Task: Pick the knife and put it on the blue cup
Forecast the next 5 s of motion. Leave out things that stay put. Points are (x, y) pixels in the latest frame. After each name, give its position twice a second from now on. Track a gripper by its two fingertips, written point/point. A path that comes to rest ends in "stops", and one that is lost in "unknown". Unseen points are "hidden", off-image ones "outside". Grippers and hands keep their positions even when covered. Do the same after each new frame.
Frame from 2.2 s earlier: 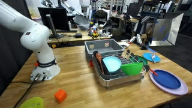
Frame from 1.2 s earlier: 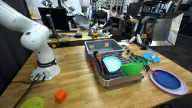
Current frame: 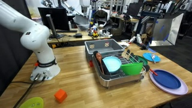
gripper: (184, 36)/(180, 39) (175, 37)/(172, 40) (159, 47)/(156, 48) (157, 49)/(154, 50) (155, 52)/(152, 53) (152, 62)/(149, 63) (155, 66)/(152, 67) (155, 67)/(152, 68) (154, 68)/(151, 70) stops

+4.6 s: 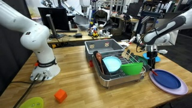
knife with red handle: (150, 69) (150, 69) (150, 69) (150, 69) (150, 69) (151, 68) (158, 69) (166, 69) (175, 72) (175, 72) (176, 74)
dark blue plate: (167, 79) (167, 79) (167, 79) (167, 79) (163, 83) stops
large lilac plate: (169, 82) (169, 82) (169, 82) (169, 82) (164, 85) stops
gripper: (153, 69)/(151, 71) (153, 69)/(151, 71) (153, 69)/(150, 71) (152, 70)/(150, 72) (151, 70)/(150, 71) (151, 70)/(150, 70) (155, 70)/(155, 70) (167, 71)/(167, 71) (176, 74)/(176, 75) stops

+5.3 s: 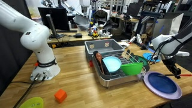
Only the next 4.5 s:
knife with red handle: (177, 75) (174, 77) (170, 77) (169, 78) (168, 79) stops
gripper: (177, 77)/(179, 78) (175, 79)/(177, 80) (171, 79)/(173, 80) (170, 79)/(172, 80) (169, 80)/(172, 81) (166, 77)/(175, 82) (165, 73)/(176, 79) (168, 71)/(178, 78) (171, 71)/(182, 79) (171, 71)/(182, 79)

